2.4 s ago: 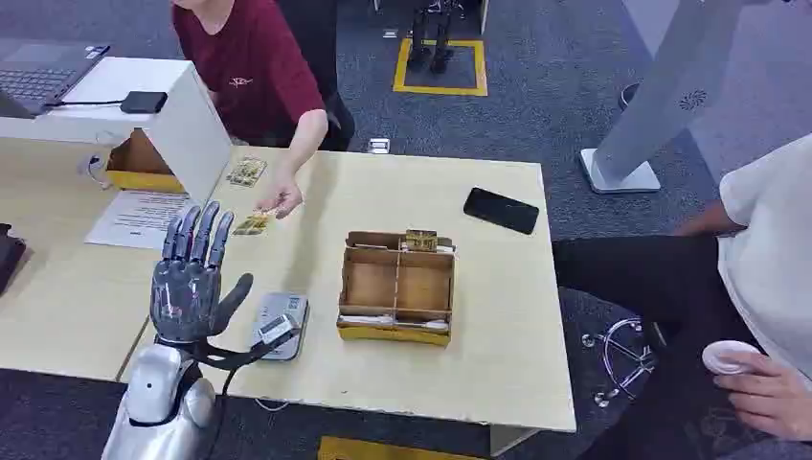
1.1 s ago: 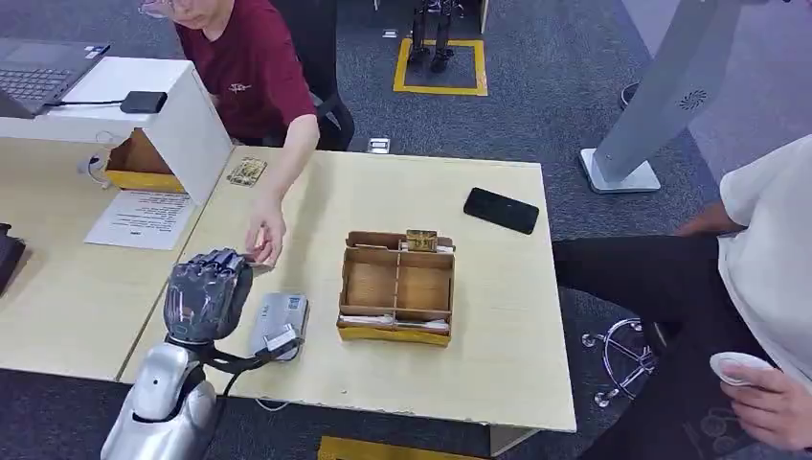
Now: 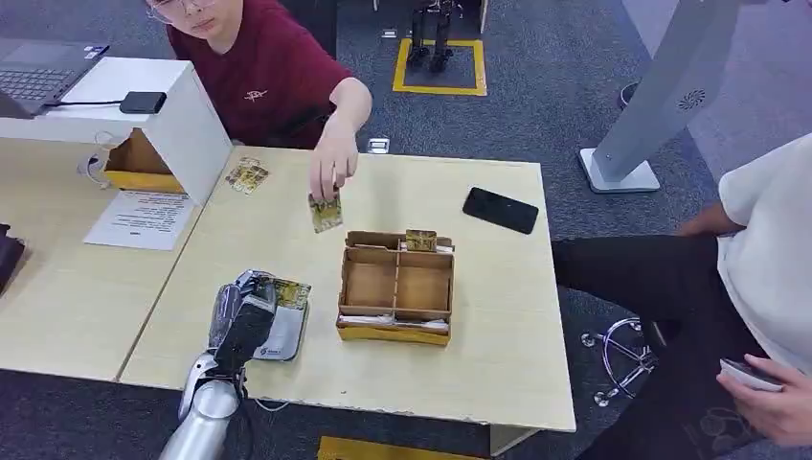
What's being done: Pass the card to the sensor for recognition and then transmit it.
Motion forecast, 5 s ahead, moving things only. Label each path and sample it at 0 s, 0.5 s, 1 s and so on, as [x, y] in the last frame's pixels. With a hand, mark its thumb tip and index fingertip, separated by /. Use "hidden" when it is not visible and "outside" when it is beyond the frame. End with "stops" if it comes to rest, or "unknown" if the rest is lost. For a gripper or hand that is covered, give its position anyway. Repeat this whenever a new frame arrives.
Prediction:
yellow picture card: [288, 294] [277, 300] [266, 308] [256, 318] [246, 329] [242, 329] [241, 317] [225, 273] [220, 244] [219, 235] [205, 198]
pale picture card: [326, 211] [357, 296] [366, 324] [370, 360] [372, 377] stops
yellow picture card: [249, 177] [249, 177] [249, 177] [249, 177] [249, 177] [265, 181] [320, 240] [357, 299] [363, 313] stops
grey card reader: [279, 327] [279, 327] [279, 327] [279, 327] [299, 324] [306, 323] stops
round white device: [752, 376] [742, 386] [735, 392] [726, 404] [724, 409] [759, 400] [767, 388] [726, 353] [681, 321] [679, 318] [707, 364]
left robot hand: [273, 291]/[265, 278] [262, 298]/[255, 284] [253, 307]/[242, 292] [247, 314]/[239, 297] [239, 323]/[233, 308] [237, 324]/[232, 309] [229, 313]/[225, 300] [203, 270]/[203, 258] [198, 239]/[202, 228] [203, 227]/[206, 217] [207, 203]/[201, 178]
human hand (red-shirted person) on the left: [313, 194]/[320, 203] [335, 287]/[346, 298] [335, 304]/[348, 316] [328, 288]/[344, 307] [301, 278]/[311, 294] [268, 205]/[277, 218] [297, 226]/[308, 238] [332, 292]/[344, 303] [273, 247]/[287, 278] [234, 219]/[242, 242] [214, 197]/[219, 206]
human hand (white-shirted person, with watch) on the right: [745, 357]/[717, 377] [737, 367]/[709, 388] [727, 374]/[704, 397] [715, 384]/[696, 409] [710, 388]/[695, 413] [752, 379]/[728, 404] [763, 368]/[736, 387] [731, 344]/[705, 350] [695, 320]/[667, 319] [692, 319]/[662, 315] [700, 349]/[687, 364]

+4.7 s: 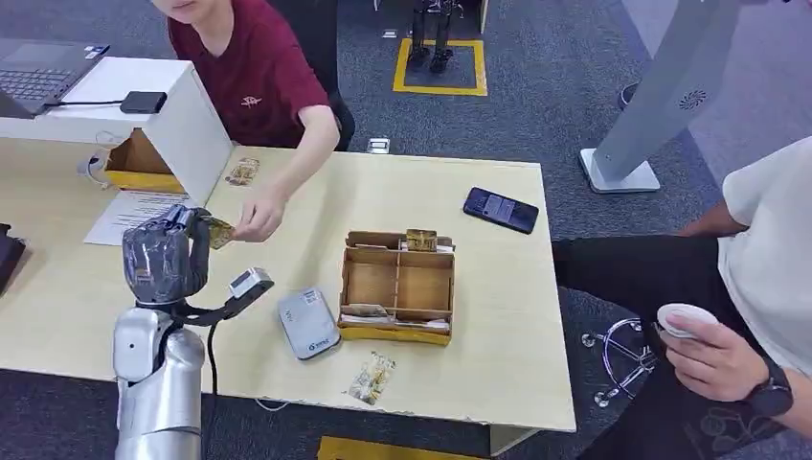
yellow picture card: [216, 231] [209, 184] [236, 167] [233, 140] [233, 150] [233, 165] stops
round white device: [686, 321] [729, 374] [793, 337] [798, 294] hidden hidden hidden hidden hidden hidden hidden
left robot hand: [202, 222]/[203, 212] [214, 202]/[196, 165] [217, 232]/[148, 178] [281, 313]/[227, 258] [368, 378]/[362, 307] [378, 390]/[385, 319] [369, 383]/[376, 315] [363, 371]/[365, 304] [362, 364]/[365, 296] [363, 359]/[364, 292] [363, 355]/[364, 288]
human hand (red-shirted person) on the left: [236, 230]/[240, 238] [215, 183]/[220, 192] [252, 164]/[257, 167] [251, 131]/[257, 128] [242, 137]/[249, 140] [236, 151]/[241, 160] [229, 154]/[233, 169] [233, 154]/[238, 170] [221, 172]/[231, 181] stops
human hand (white-shirted person, with watch) on the right: [698, 323]/[667, 318] [718, 356]/[708, 373] [795, 329]/[773, 328] [785, 278]/[776, 291] [762, 272]/[750, 281] [755, 277]/[735, 276] [753, 278]/[733, 277] [748, 279]/[728, 279] [745, 276]/[726, 273] [745, 276]/[725, 273] [741, 271]/[719, 268]

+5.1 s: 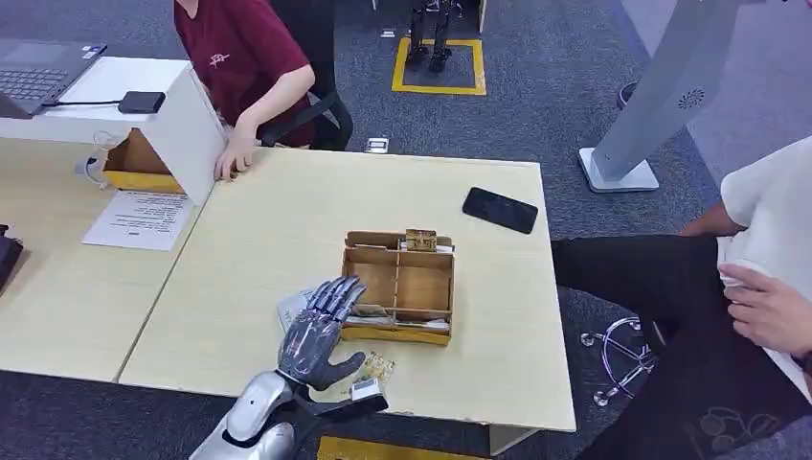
yellow picture card: [365, 314] [365, 314] [365, 314] [365, 314] [365, 314] [367, 320] [368, 322] [334, 269] [275, 204] [233, 176] [233, 178]
round white device: hidden hidden [740, 271] [736, 269] [730, 270] hidden hidden hidden [787, 274] [773, 296] [766, 311]
left robot hand: [363, 355]/[364, 287] [363, 346]/[363, 277] [369, 339]/[370, 269] [376, 337]/[379, 265] [375, 332]/[381, 279] [372, 323]/[380, 299] [370, 316]/[377, 309] [337, 264]/[341, 249] [277, 198]/[280, 183] [236, 177]/[239, 165] [239, 186]/[241, 175]
human hand (red-shirted person) on the left: [217, 175]/[226, 179] [245, 151]/[245, 177] [319, 199]/[336, 211] [333, 215]/[354, 224] [334, 215]/[354, 224] [334, 215]/[354, 224] [334, 215]/[354, 225] [335, 215]/[353, 224] [300, 195]/[317, 213] [244, 169]/[254, 196] [242, 175]/[242, 192]
human hand (white-shirted person, with watch) on the right: [740, 269]/[718, 267] [740, 264]/[719, 259] [737, 260]/[716, 255] [733, 262]/[712, 258] [728, 267]/[705, 266] [768, 245]/[751, 247] [807, 222]/[797, 227] outside [778, 271]/[763, 288] [776, 291]/[751, 296] [777, 304]/[750, 308]

